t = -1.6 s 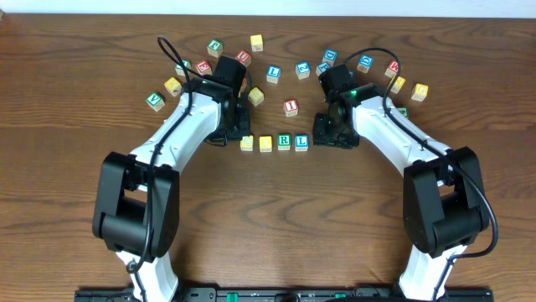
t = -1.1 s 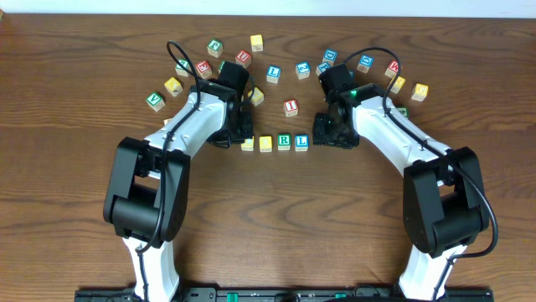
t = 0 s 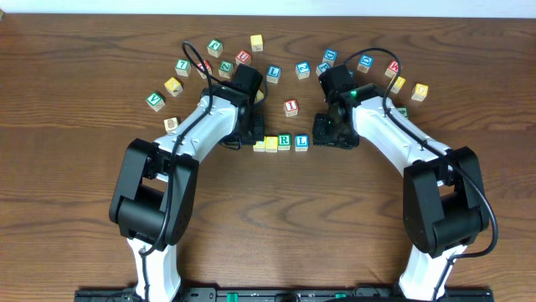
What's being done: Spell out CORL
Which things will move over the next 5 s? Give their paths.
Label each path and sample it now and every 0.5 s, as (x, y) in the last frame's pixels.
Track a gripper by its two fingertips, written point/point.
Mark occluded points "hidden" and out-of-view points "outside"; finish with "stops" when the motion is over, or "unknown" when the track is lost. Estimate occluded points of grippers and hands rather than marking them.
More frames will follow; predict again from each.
robot's left gripper: (248, 137)/(251, 137) (255, 138)/(258, 139) (255, 138)/(258, 138) (242, 122)/(245, 122) (215, 115)/(218, 114) (215, 115)/(218, 114) (214, 113)/(217, 113) (154, 75)/(194, 73) (126, 72)/(177, 67) stops
robot's right gripper: (316, 140)/(333, 142) (314, 140)/(330, 142) (315, 142)/(327, 143) (308, 116)/(320, 117) (293, 127)/(303, 128) (291, 132)/(301, 132) (291, 127)/(301, 128) (319, 84)/(352, 86) (370, 78)/(418, 86) (379, 101)/(430, 103) (434, 111)/(486, 123)

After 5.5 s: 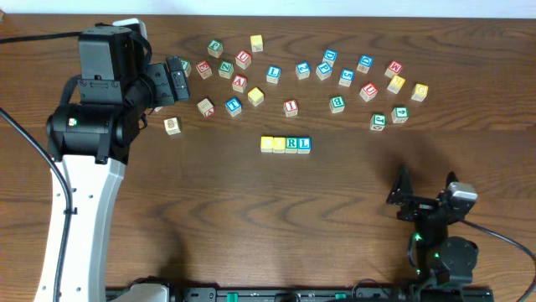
robot's left gripper: (127, 74)/(177, 69) (127, 74)/(177, 69) (127, 74)/(177, 69) (121, 86)/(172, 82) (99, 143)/(149, 133) (118, 176)/(163, 166) stops

